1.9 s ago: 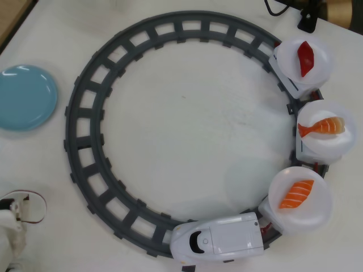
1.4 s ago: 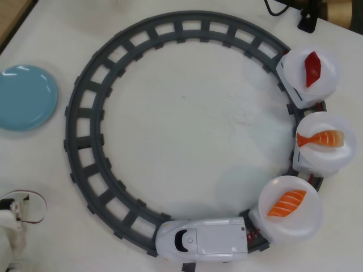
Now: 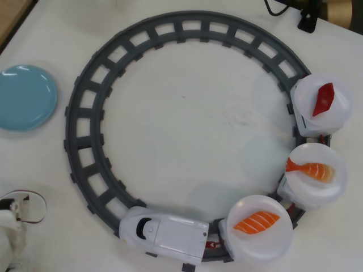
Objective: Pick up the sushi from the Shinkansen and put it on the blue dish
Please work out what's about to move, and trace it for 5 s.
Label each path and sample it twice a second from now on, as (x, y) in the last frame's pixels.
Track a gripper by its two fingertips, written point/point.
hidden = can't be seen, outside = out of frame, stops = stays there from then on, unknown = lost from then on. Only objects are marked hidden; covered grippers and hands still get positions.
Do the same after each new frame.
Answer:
shrimp sushi: (312, 171) (306, 181) (298, 191) (289, 200) (280, 209) (270, 216) (258, 222) (246, 226) (233, 229) (219, 231) (205, 231)
salmon sushi: (257, 223) (244, 227) (230, 230) (216, 231) (202, 233) (188, 231) (175, 229) (162, 225) (149, 219) (137, 212) (126, 203)
red tuna sushi: (324, 99) (326, 111) (326, 123) (325, 135) (324, 147) (320, 159) (315, 170) (309, 181) (302, 191) (293, 201) (284, 209)
white toy Shinkansen engine: (164, 235) (152, 230) (140, 224) (129, 216) (118, 209) (110, 199) (103, 189) (96, 178) (91, 167) (86, 155) (83, 142)
train car with white plate: (259, 228) (246, 233) (232, 237) (217, 238) (202, 240) (188, 238) (174, 236) (161, 232) (148, 227) (135, 219) (123, 211)
train car with white plate: (315, 176) (308, 186) (300, 196) (291, 205) (282, 215) (271, 221) (259, 228) (247, 233) (234, 237) (220, 238) (205, 239)
train car with white plate: (322, 104) (325, 116) (326, 128) (325, 140) (324, 152) (320, 163) (316, 174) (310, 185) (302, 195) (293, 204) (284, 212)
white robot gripper: (17, 241)/(11, 245) (17, 241)/(11, 245) (15, 238)/(9, 244) (8, 233)/(5, 242) (2, 227)/(0, 241) (18, 194)/(11, 214) (30, 163)/(20, 187) (43, 155)/(30, 182) (63, 166)/(47, 192) (91, 181)/(74, 205) (124, 198)/(106, 219)

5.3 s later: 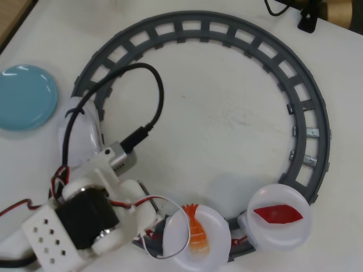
shrimp sushi: (196, 231) (182, 229) (169, 227) (153, 199) (138, 172) (101, 137) (47, 105) (14, 103) (5, 110) (7, 112) (8, 113)
salmon sushi: (119, 198) (108, 187) (99, 177) (93, 167) (88, 157) (84, 146) (81, 134) (80, 121) (80, 109) (82, 97) (84, 86)
red tuna sushi: (278, 214) (266, 221) (253, 227) (239, 231) (226, 234) (212, 236) (198, 236) (183, 234) (169, 231) (154, 226) (141, 219)
white toy Shinkansen engine: (81, 135) (80, 122) (80, 110) (82, 99) (85, 89) (88, 79) (94, 71) (101, 62) (108, 54) (117, 46) (126, 39)
train car with white plate: (115, 206) (104, 195) (95, 185) (90, 175) (85, 164) (81, 154) (78, 141) (76, 129) (76, 116) (78, 104) (80, 93)
train car with white plate: (197, 239) (182, 237) (167, 234) (155, 229) (142, 224) (130, 217) (119, 208) (108, 198) (99, 188) (92, 176) (85, 165)
train car with white plate: (278, 218) (266, 224) (253, 231) (239, 233) (226, 236) (212, 239) (198, 239) (183, 238) (169, 234) (155, 229) (142, 224)
white robot gripper: (144, 207)/(126, 228) (163, 217)/(141, 231) (179, 222)/(157, 228) (161, 193)/(143, 202) (143, 165)/(130, 176) (102, 130)/(95, 143) (47, 97)/(44, 113) (14, 95)/(12, 110) (4, 101)/(4, 116) (5, 100)/(3, 113) (5, 99)/(0, 110)

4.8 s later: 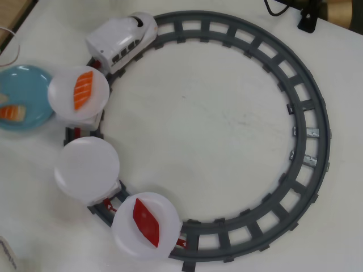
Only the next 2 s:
salmon sushi: (83, 90) (86, 79) (91, 68) (98, 59) (104, 49)
red tuna sushi: (146, 222) (134, 215) (123, 207) (113, 197) (103, 188)
white toy Shinkansen engine: (122, 42) (132, 36) (142, 30) (153, 26) (164, 22)
train car with white plate: (79, 97) (82, 86) (87, 76) (94, 66) (101, 57)
train car with white plate: (87, 169) (82, 158) (78, 146) (77, 133) (76, 121)
train car with white plate: (146, 226) (135, 220) (123, 212) (113, 202) (103, 192)
white robot gripper: (5, 99)/(0, 110) outside outside outside (15, 237)/(9, 243)

